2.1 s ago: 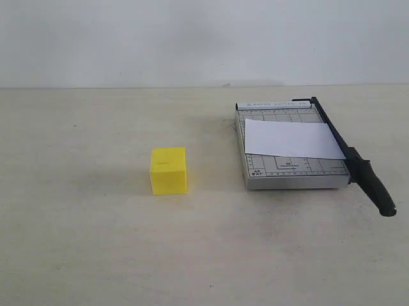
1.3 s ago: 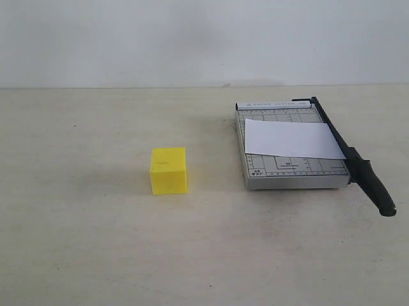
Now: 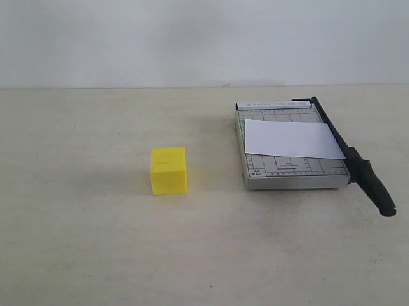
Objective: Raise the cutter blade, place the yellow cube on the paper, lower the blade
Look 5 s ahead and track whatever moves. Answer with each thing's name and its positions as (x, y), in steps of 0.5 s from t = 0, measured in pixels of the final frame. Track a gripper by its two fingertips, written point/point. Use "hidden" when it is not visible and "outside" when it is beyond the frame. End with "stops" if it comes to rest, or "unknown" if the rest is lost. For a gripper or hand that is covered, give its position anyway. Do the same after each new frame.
robot's right gripper: outside outside (399, 64)/(402, 64) (377, 99)/(380, 99) (377, 109)/(380, 108) (384, 104)/(388, 103) (384, 110)/(387, 109) (384, 109)/(387, 109) (389, 107)/(392, 106) (389, 116)/(392, 116) (388, 123)/(392, 123)

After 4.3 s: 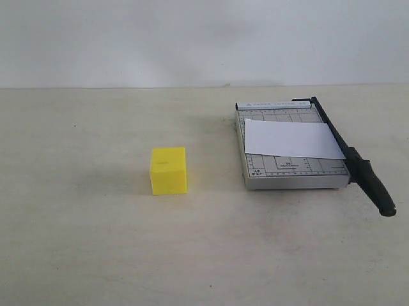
black cutter blade arm: (355, 160) (355, 160) (355, 160) (355, 160) (355, 160) (355, 160) (355, 160) (355, 160) (360, 139) (363, 122) (363, 119)
robot's right gripper: (389, 111)/(392, 111) (389, 123)/(392, 123) (388, 121)/(391, 121) (385, 126)/(396, 126) (361, 137)/outside (317, 135)/(359, 129) (306, 156)/(344, 148) (304, 163)/(338, 155) (316, 122)/(329, 120) (316, 88)/(330, 86) (294, 59)/(316, 55)

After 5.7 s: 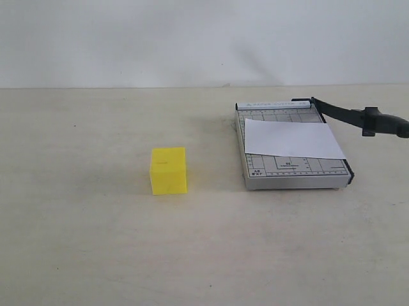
robot's left gripper: outside outside outside outside outside outside outside outside outside outside (1, 83)/(7, 82)
robot's right gripper: (385, 55)/outside (405, 58)/outside (403, 99)/outside outside outside outside stops

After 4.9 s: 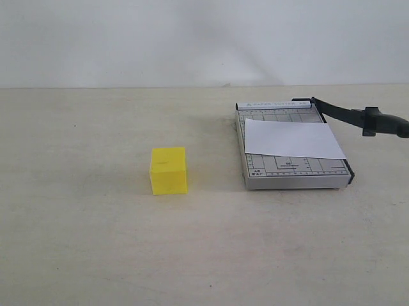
white paper sheet: (291, 139) (291, 139) (291, 139) (291, 139) (291, 139) (292, 139) (293, 138) (294, 138) (295, 138) (296, 138) (303, 139)
robot's left gripper: outside (158, 85)/(163, 86) (240, 89)/(245, 91) (264, 109)/(269, 112) (269, 116)/(274, 119) (271, 131)/(276, 134) (273, 133)/(278, 136) (287, 100)/(292, 103) (258, 114)/(263, 118) (264, 136)/(269, 139) (272, 141)/(277, 145)

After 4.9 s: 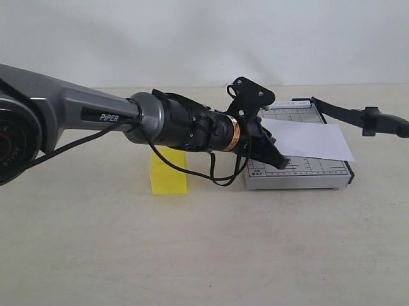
robot's left gripper: (269, 142)/(274, 145) (284, 136)/(288, 139) (180, 85)/(204, 94) (120, 138)/(161, 141) (116, 149)/(163, 150) (129, 154)/(186, 148) (136, 140)/(193, 133) (138, 138)/(197, 132) (141, 152)/(199, 148) (139, 154)/(195, 151) (146, 162)/(199, 159)

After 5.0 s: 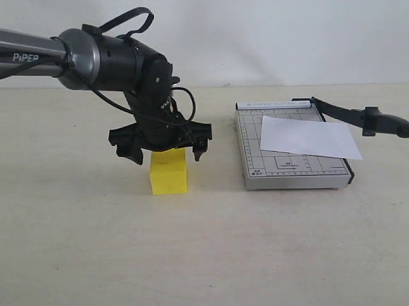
yellow cube: (169, 171) (169, 171) (191, 131) (225, 108) (268, 106) (275, 110) (271, 122) (272, 135) (274, 132) (275, 131) (278, 128)
robot's left gripper: (146, 162)/(199, 159) (147, 171)/(196, 170) (158, 143)/(193, 147) (216, 103)/(250, 104) (263, 83)/(299, 81) (272, 102)/(306, 99) (261, 114)/(294, 115) (265, 124)/(297, 127) (268, 119)/(300, 123) (268, 119)/(300, 123) (272, 111)/(305, 114)

